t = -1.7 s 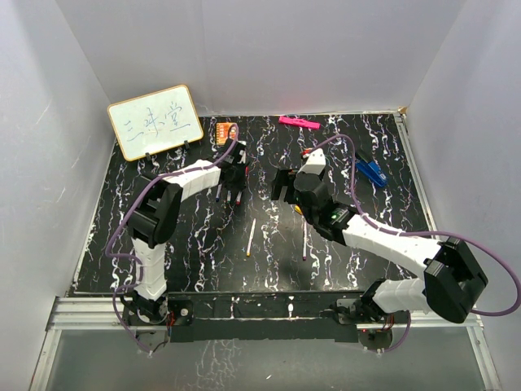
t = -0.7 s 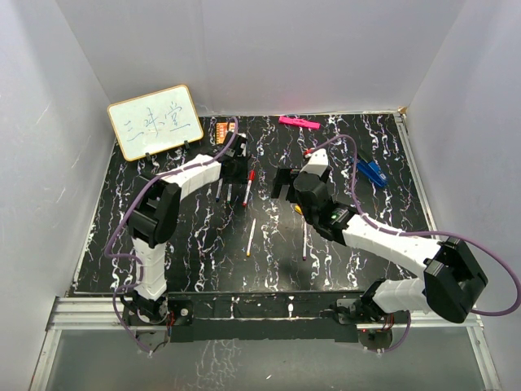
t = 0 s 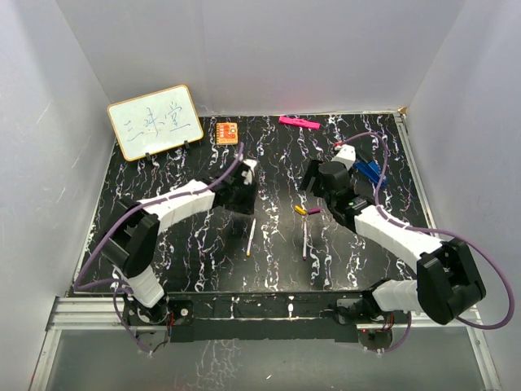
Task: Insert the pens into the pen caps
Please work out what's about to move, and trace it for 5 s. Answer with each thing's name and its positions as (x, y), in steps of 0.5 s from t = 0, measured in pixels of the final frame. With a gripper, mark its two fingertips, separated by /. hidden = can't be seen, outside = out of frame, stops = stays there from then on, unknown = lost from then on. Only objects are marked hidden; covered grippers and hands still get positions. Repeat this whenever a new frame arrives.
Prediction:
white pen with yellow end: (251, 238) (249, 237) (248, 236) (242, 233) stops
left gripper: (240, 212)/(253, 214) (241, 222)/(252, 224) (242, 232)/(251, 233) (239, 232)/(245, 234) stops
right gripper: (301, 189)/(315, 195) (296, 195)/(310, 200) (290, 202)/(304, 205) (289, 204)/(303, 207) (287, 203)/(302, 206) (287, 204)/(301, 207) (288, 206)/(302, 209) (290, 208)/(303, 211) (291, 210)/(303, 213) (289, 213)/(301, 216) (290, 216)/(299, 218)

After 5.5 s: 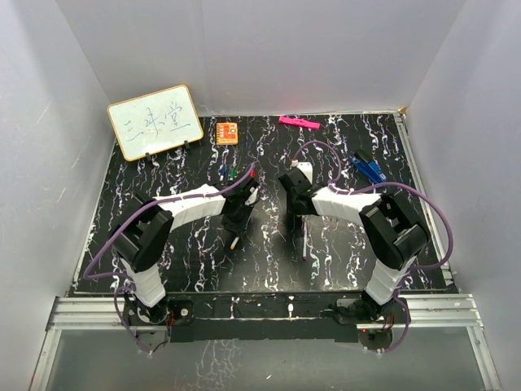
white pen with yellow end: (241, 232) (241, 231) (242, 218) (252, 201) (271, 197) (284, 194) stops
yellow pen cap: hidden (296, 212) (296, 212) hidden hidden (291, 162) (289, 163) (290, 163) (289, 163) (288, 168) (288, 172)
left gripper: (237, 232)/(243, 235) (237, 230)/(243, 233) (237, 221)/(244, 223) (247, 209)/(252, 210) (268, 206)/(271, 204) (282, 204)/(284, 200) stops
right gripper: (290, 215)/(297, 217) (291, 214)/(298, 216) (291, 204)/(297, 206) (290, 183)/(295, 186) (291, 170)/(294, 173) (291, 161)/(293, 164) (288, 161)/(291, 165) (289, 162)/(291, 165) (289, 162)/(291, 165) (287, 166)/(290, 169) (286, 171)/(288, 174)

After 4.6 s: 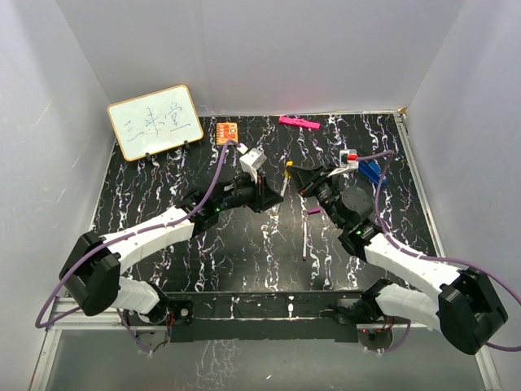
white pen with yellow end: (282, 194) (283, 196) (276, 194) (269, 206) (267, 216) (270, 190) (271, 194) (274, 196) (275, 196) hidden hidden
yellow pen cap: (288, 169) (287, 173) (279, 173) (271, 186) (269, 196) (274, 169) hidden hidden (273, 182) hidden hidden
left gripper: (282, 201)/(283, 197) (284, 204)/(285, 200) (276, 202)/(277, 198) (265, 189)/(268, 183) (250, 173)/(256, 164) (239, 186)/(245, 176) (234, 190)/(241, 179) (235, 195)/(242, 184) (250, 211)/(258, 203) (280, 236)/(291, 231) (293, 240)/(305, 234)
right gripper: (287, 168)/(289, 171) (286, 172)/(288, 175) (277, 172)/(280, 176) (268, 186)/(272, 189) (267, 196)/(271, 198) (272, 173)/(276, 175) (270, 177)/(276, 179) (270, 179)/(278, 182) (283, 174)/(292, 178) (306, 167)/(316, 173) (312, 170)/(322, 176)

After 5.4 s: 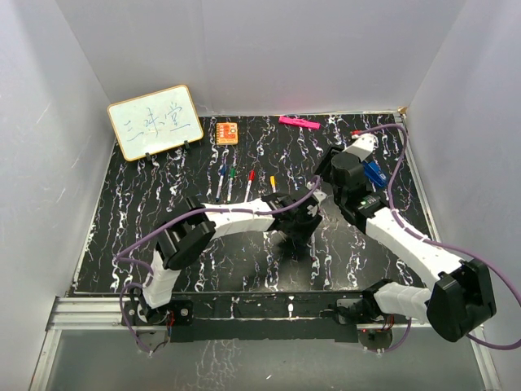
white pen with purple end: (313, 240) (320, 241) (326, 241) (321, 242) (306, 246) (292, 242) (279, 233) (278, 234) (272, 224) (261, 220) (256, 222)
left gripper: (302, 244)/(315, 236) (308, 244)/(322, 235) (322, 239)/(332, 242) (319, 241)/(328, 244) (302, 249)/(308, 251) (287, 248)/(294, 251) (276, 232)/(283, 236) (276, 230)/(283, 234) (269, 222)/(276, 224) (256, 223)/(263, 226) (251, 227)/(257, 230)
right gripper: (316, 173)/(326, 178) (321, 173)/(331, 178) (334, 170)/(344, 176) (338, 172)/(348, 179) (338, 172)/(348, 179) (339, 172)/(348, 180) (339, 172)/(348, 180) (337, 175)/(347, 183) (327, 193)/(337, 200) (313, 204)/(325, 211) (305, 205)/(319, 213)

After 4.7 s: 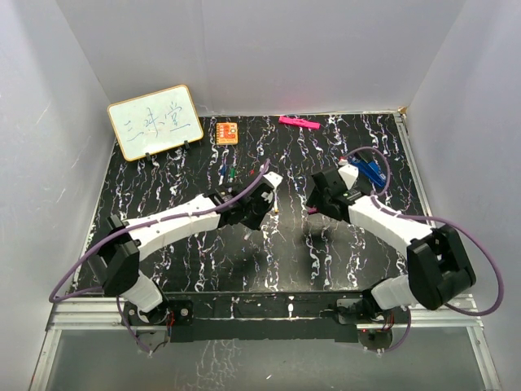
purple pen cap: (313, 211) (313, 211) (313, 211) (313, 211) (313, 211) (313, 210) (312, 210) (310, 209) hidden hidden (307, 173)
right gripper: (307, 205)/(320, 213) (304, 204)/(319, 213) (301, 204)/(318, 214) (304, 205)/(318, 214) (306, 206)/(317, 214) (306, 205)/(316, 214) (306, 206)/(315, 213) (305, 207)/(312, 212) (300, 209)/(305, 213) (300, 209)/(305, 213) (303, 185)/(308, 189)

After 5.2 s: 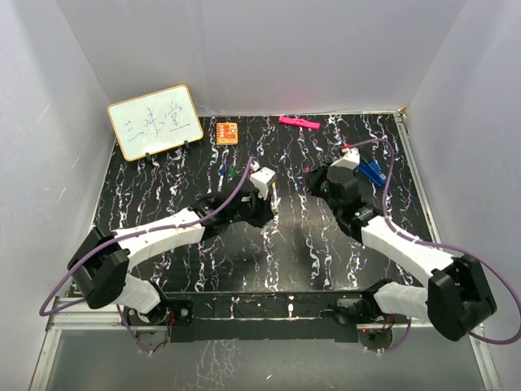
white pen with purple end: (267, 218) (290, 214) (291, 211) (289, 209) (288, 208) (289, 208) (289, 207) (287, 206) (284, 204) (280, 201) (272, 199)
purple pen cap: (307, 173) (303, 165) (300, 170) (299, 172) (298, 173) (296, 175) (294, 176) (292, 178) (287, 180) (280, 179) (275, 178)
left gripper: (262, 226)/(269, 222) (292, 216)/(294, 212) (292, 213)/(294, 209) (291, 211)/(293, 207) (290, 210)/(291, 206) (290, 210)/(291, 206) (290, 209)/(291, 205) (288, 207)/(290, 203) (285, 203)/(287, 199) (280, 201)/(282, 197) (273, 200)/(275, 196)
right gripper: (305, 173)/(309, 177) (301, 165)/(305, 168) (298, 170)/(301, 173) (296, 172)/(300, 175) (295, 174)/(298, 176) (294, 174)/(297, 178) (292, 175)/(295, 179) (290, 178)/(293, 181) (285, 181)/(288, 183) (278, 180)/(282, 182) (272, 179)/(276, 182)

